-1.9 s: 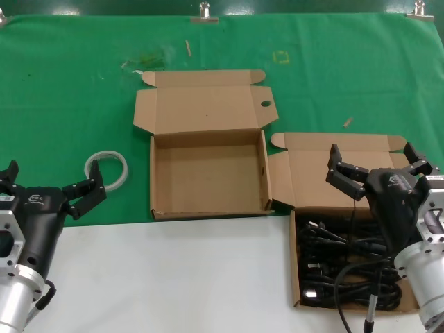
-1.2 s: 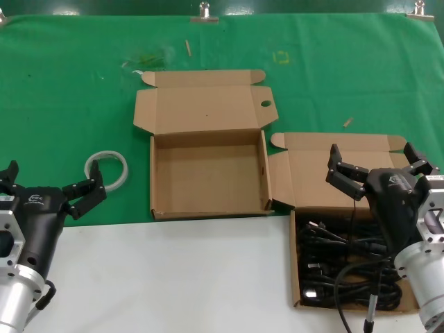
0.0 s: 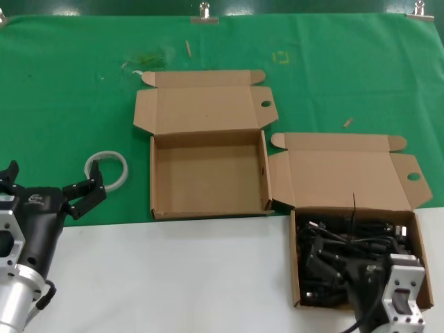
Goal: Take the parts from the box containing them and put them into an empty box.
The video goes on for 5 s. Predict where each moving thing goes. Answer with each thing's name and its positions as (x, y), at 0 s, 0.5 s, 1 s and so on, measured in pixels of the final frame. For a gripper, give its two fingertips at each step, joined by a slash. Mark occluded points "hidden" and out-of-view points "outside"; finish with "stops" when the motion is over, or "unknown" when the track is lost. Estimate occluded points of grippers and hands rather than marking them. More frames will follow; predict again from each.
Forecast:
bundled black power cable: (351, 245) (351, 245) (351, 245) (351, 245) (351, 245) (351, 242) (357, 240) (363, 233) (366, 209) (369, 185) (295, 144)
robot's right gripper: (320, 237)/(391, 243) (340, 271)/(414, 270) (352, 269)/(423, 255) (344, 248)/(410, 228) (332, 245)/(394, 223) (327, 241)/(382, 223) (336, 238)/(375, 226) (345, 234)/(361, 230) (355, 218)/(364, 215) (363, 183)/(370, 180) (296, 127)/(303, 124)

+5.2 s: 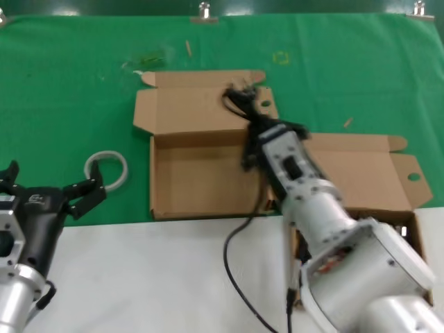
bundled black power cable: (257, 126) (216, 141) (205, 146) (186, 157) stops
robot's right gripper: (249, 120)/(255, 116) (202, 138)/(207, 134) (198, 143)/(203, 139) (204, 148)/(216, 140) (237, 159)/(269, 144) (257, 165)/(313, 147) (276, 154)/(342, 141) (296, 146)/(365, 137) (314, 142)/(385, 137) (329, 144)/(401, 142) (337, 147)/(408, 146)

